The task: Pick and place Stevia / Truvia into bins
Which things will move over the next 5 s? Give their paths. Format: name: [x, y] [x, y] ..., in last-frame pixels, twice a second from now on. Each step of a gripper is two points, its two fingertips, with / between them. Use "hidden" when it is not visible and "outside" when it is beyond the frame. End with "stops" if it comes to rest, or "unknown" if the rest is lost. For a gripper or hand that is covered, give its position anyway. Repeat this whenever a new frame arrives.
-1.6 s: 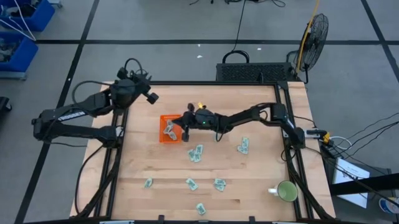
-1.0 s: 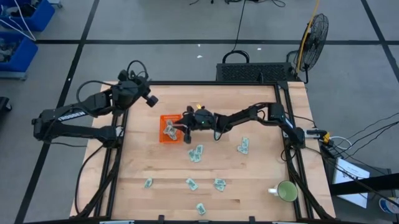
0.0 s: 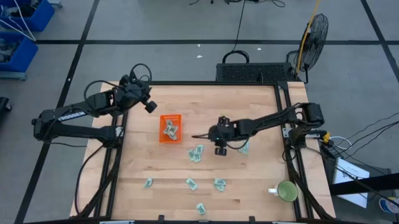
green sweetener packet: hidden hidden [216, 138] [193, 130] [176, 126] [170, 130] stops
robot's left gripper: [149, 85]/[151, 87] [149, 85]/[152, 87] [150, 86]/[152, 88] [150, 85]/[153, 88] [152, 82]/[155, 85] [155, 83]/[157, 86] [157, 87]/[160, 90] [149, 146]/[148, 149] [149, 165]/[149, 167] [149, 169]/[150, 171] [149, 173]/[150, 177]
robot's right gripper: [213, 140]/[214, 135] [214, 143]/[215, 135] [213, 140]/[214, 137] [191, 128]/[191, 128] [178, 129]/[178, 128] [171, 133]/[171, 132] [171, 132]/[171, 128] [168, 129]/[168, 124] [168, 129]/[168, 124] [168, 127]/[168, 122] [168, 125]/[168, 121]

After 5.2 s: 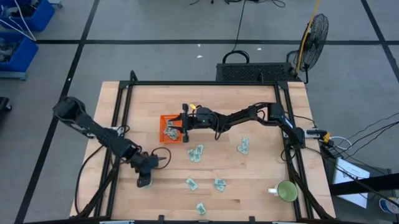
green sweetener packet: [148, 184] [147, 190] [147, 195] [149, 197] [157, 192] [165, 172] [167, 164] [168, 166] [168, 165] [165, 141] [168, 129]
robot's left gripper: [150, 176]/[150, 182] [148, 180]/[148, 185] [147, 187]/[146, 192] [148, 192]/[146, 197] [157, 184]/[157, 187] [163, 164]/[163, 164] [166, 163]/[166, 164] [166, 162]/[165, 170] [166, 161]/[166, 164] [167, 142]/[167, 144] [166, 129]/[167, 131]
robot's right gripper: [168, 125]/[168, 121] [168, 126]/[168, 122] [169, 127]/[169, 122] [169, 127]/[169, 122] [169, 127]/[169, 122] [169, 127]/[169, 122] [168, 129]/[168, 124] [171, 136]/[171, 131] stops

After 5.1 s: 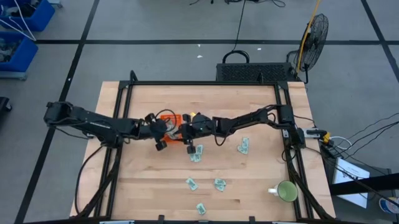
green sweetener packet: [245, 142] [245, 142] hidden hidden hidden hidden [214, 123] [203, 120] [178, 121] [173, 125] [171, 126]
robot's left gripper: [167, 130]/[167, 131] [169, 127]/[171, 132] [175, 118]/[177, 124] [174, 114]/[176, 119] [174, 108]/[176, 113] [173, 107]/[176, 112] [172, 104]/[174, 110] [162, 94]/[166, 99] stops
robot's right gripper: [173, 139]/[173, 134] [188, 140]/[187, 135] [219, 144]/[220, 139] [241, 146]/[244, 143] [244, 143]/[247, 141] [244, 142]/[245, 142] [225, 131]/[225, 131] [203, 119]/[203, 119] [178, 121]/[178, 121] [173, 127]/[173, 127] [173, 128]/[174, 125]

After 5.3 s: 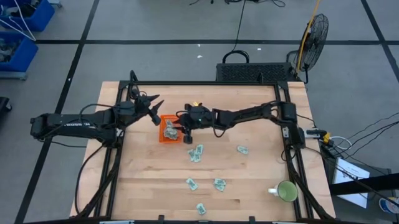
green sweetener packet: [243, 150] [243, 150] hidden hidden hidden hidden hidden hidden [176, 128] [175, 129] [173, 131]
robot's right gripper: [173, 128]/[173, 124] [204, 145]/[204, 142] [238, 155]/[239, 149] [250, 155]/[252, 148] [244, 153]/[246, 147] [245, 153]/[246, 147] [244, 149]/[244, 148] [201, 133]/[201, 132] [176, 128]/[176, 127] [175, 129]/[175, 127] [178, 136]/[177, 132]

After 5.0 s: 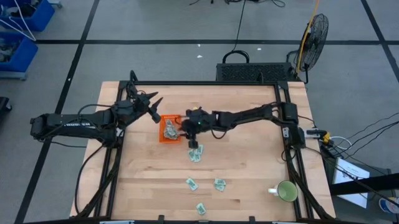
green sweetener packet: [199, 149] hidden hidden [194, 143] [182, 135] [176, 135] stops
robot's left gripper: [158, 92]/[163, 97] [158, 93]/[163, 98] [159, 93]/[163, 98] [159, 93]/[163, 98] [159, 91]/[163, 96] [158, 89]/[163, 94] [164, 97]/[168, 103] [177, 137]/[175, 143] [182, 170]/[179, 176] [191, 179]/[188, 185] [191, 178]/[188, 183]
robot's right gripper: [178, 136]/[177, 132] [197, 156]/[195, 151] [199, 154]/[198, 147] [196, 146]/[196, 145] [177, 129]/[177, 129] [173, 133]/[174, 130] [185, 142]/[184, 137] [201, 140]/[200, 135] [200, 137]/[199, 132] stops

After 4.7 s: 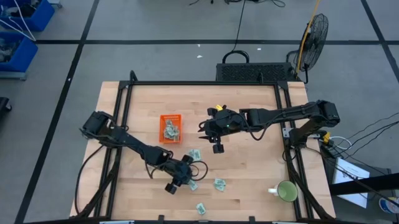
green sweetener packet: [191, 184] [192, 183] [184, 161] [176, 141] hidden hidden hidden [169, 130] [169, 130] hidden [169, 130]
green sweetener packet: [197, 156] [197, 156] [197, 156] [197, 156] [197, 156] [197, 156] [197, 156] [197, 156] [197, 155] [195, 153] [184, 128]
robot's left gripper: [191, 179]/[188, 184] [191, 178]/[188, 184] [188, 173]/[187, 174] [171, 132]/[171, 133] [168, 122]/[169, 124] [168, 122]/[168, 124] [168, 119]/[169, 125] [181, 117]/[181, 124] [184, 111]/[184, 118] [175, 111]/[174, 118] [153, 98]/[155, 102]
robot's right gripper: [199, 137]/[199, 132] [199, 137]/[199, 132] [199, 137]/[199, 132] [199, 137]/[198, 132] [199, 137]/[199, 132] [200, 137]/[199, 132] [202, 145]/[201, 140] [197, 161]/[195, 155] [196, 156]/[195, 148] [197, 151]/[196, 149] [186, 125]/[186, 125]

